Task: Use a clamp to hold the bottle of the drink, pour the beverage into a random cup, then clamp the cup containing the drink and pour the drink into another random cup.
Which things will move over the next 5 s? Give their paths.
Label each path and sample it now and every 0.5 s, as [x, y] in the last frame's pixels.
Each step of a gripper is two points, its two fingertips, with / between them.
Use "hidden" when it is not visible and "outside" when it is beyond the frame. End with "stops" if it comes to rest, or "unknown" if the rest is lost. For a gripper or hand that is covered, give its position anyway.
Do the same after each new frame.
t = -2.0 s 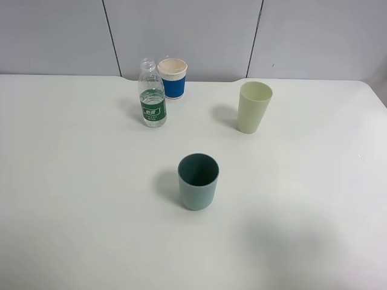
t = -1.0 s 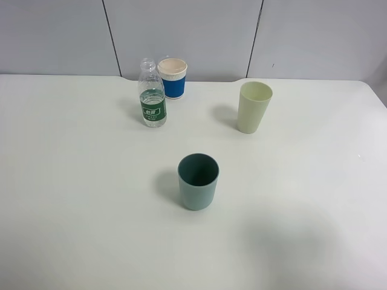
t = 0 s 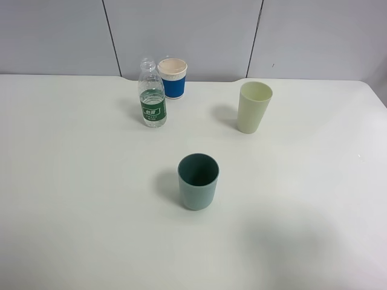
black robot gripper: outside outside outside outside [2, 137]/[1, 127] [32, 139]/[32, 130] [67, 142]/[68, 136] [90, 144]/[83, 133] [105, 138]/[93, 126] [127, 132]/[112, 122] [141, 131]/[119, 114]

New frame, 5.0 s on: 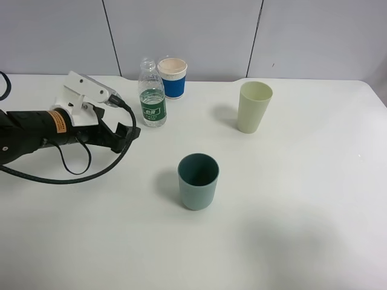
clear plastic bottle with green label: [152, 96] [152, 96] [152, 96] [152, 96] [152, 96] [152, 95] [151, 94] [150, 94] [150, 95] [154, 101] [157, 85]
black robot gripper: [140, 132]/[118, 114] [151, 122]/[128, 106] [160, 114]/[135, 100] [167, 112]/[141, 98] [170, 109]/[144, 97] [170, 107]/[145, 98] [168, 108]/[144, 98] [167, 109]/[143, 98] [167, 112]/[143, 100] [172, 123]/[147, 107] [178, 110]/[150, 91]

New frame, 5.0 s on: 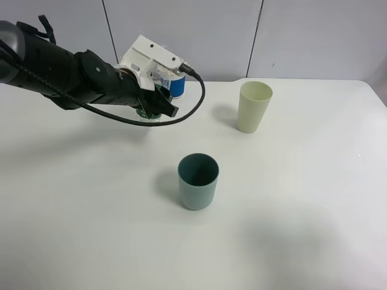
clear plastic bottle with green label: [155, 86] [173, 66] [187, 63] [199, 61] [206, 63] [213, 65] [219, 65] [223, 64] [225, 62] [225, 56] [222, 52]
black robot gripper: [177, 111]/[149, 92] [197, 95]/[164, 70] [205, 93]/[176, 64] [211, 91]/[187, 58] [212, 88]/[196, 54] [213, 85]/[204, 51] [216, 84]/[212, 49] [219, 82]/[217, 47] [221, 79]/[222, 45] [217, 72]/[226, 39] [214, 67]/[226, 36]

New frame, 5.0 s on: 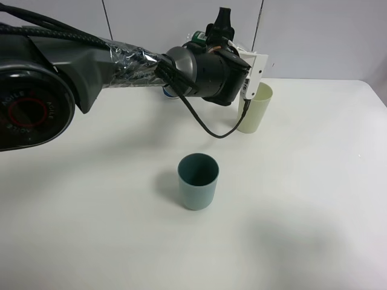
clear plastic bottle with green label: [222, 52] [221, 51] [220, 49] [217, 47] [216, 46] [217, 43] [218, 40] [219, 36] [221, 30] [224, 24] [226, 20]
black robot gripper: [214, 67]/[226, 36] [213, 66]/[226, 34] [212, 65]/[225, 33] [209, 62]/[224, 32] [208, 60]/[223, 30] [208, 57]/[225, 27] [208, 54]/[226, 25] [208, 50]/[227, 21] [209, 43]/[230, 16] [211, 36]/[233, 10] [213, 31]/[236, 6]

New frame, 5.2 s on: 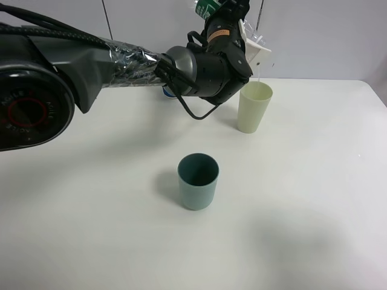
clear plastic bottle with green label: [227, 18] [231, 12] [237, 6] [218, 25] [203, 15] [183, 33] [152, 46] [121, 59] [99, 74] [101, 94] [103, 110]
black robot gripper: [213, 28]/[237, 4] [216, 21]/[242, 1] [221, 14]/[247, 0] [207, 38]/[226, 10] [197, 31]/[198, 1] [187, 56]/[166, 29] [163, 64]/[141, 44] [139, 72]/[115, 59] [120, 83]/[95, 75] [120, 102]/[95, 95] [121, 117]/[96, 111]

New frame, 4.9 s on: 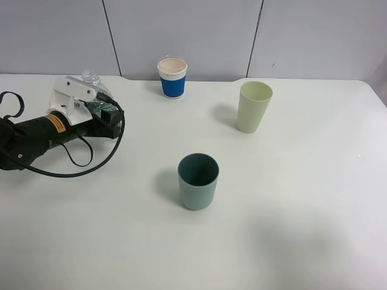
black robot gripper: [120, 117]/[96, 110] [122, 119]/[96, 112] [132, 119]/[94, 107] [115, 116]/[76, 103] outside outside outside outside outside outside outside

